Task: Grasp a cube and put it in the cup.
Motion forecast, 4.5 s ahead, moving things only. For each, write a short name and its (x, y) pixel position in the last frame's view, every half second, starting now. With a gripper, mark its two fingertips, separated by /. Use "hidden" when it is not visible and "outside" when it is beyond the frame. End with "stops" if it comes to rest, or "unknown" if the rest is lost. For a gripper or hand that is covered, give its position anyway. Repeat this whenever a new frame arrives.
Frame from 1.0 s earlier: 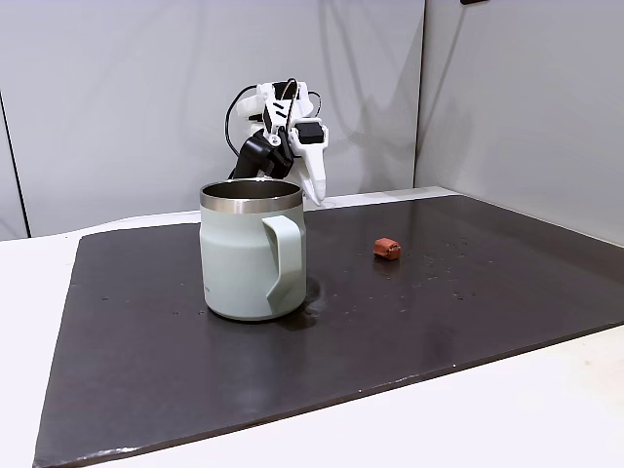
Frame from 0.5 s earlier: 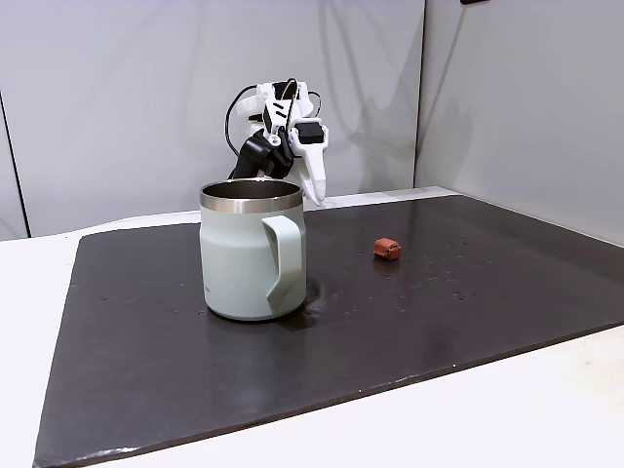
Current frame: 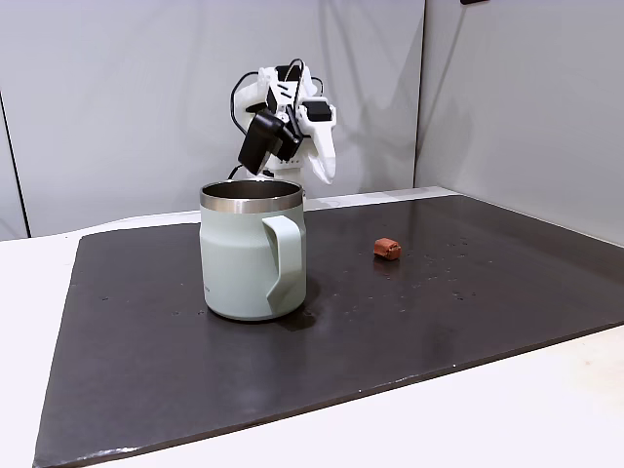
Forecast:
small red-brown cube: (387, 249) (387, 249) (387, 249) (387, 249) (387, 249) (386, 248) (384, 248) (380, 219) (355, 165) (302, 140)
white robot gripper: (331, 178)/(329, 183) (354, 178)/(350, 182) (374, 203)/(364, 203) (385, 229)/(363, 223) (395, 256)/(363, 243) (398, 264)/(367, 252) (395, 259)/(375, 252) (391, 228)/(372, 221) (365, 172)/(346, 168) (308, 145)/(293, 143)

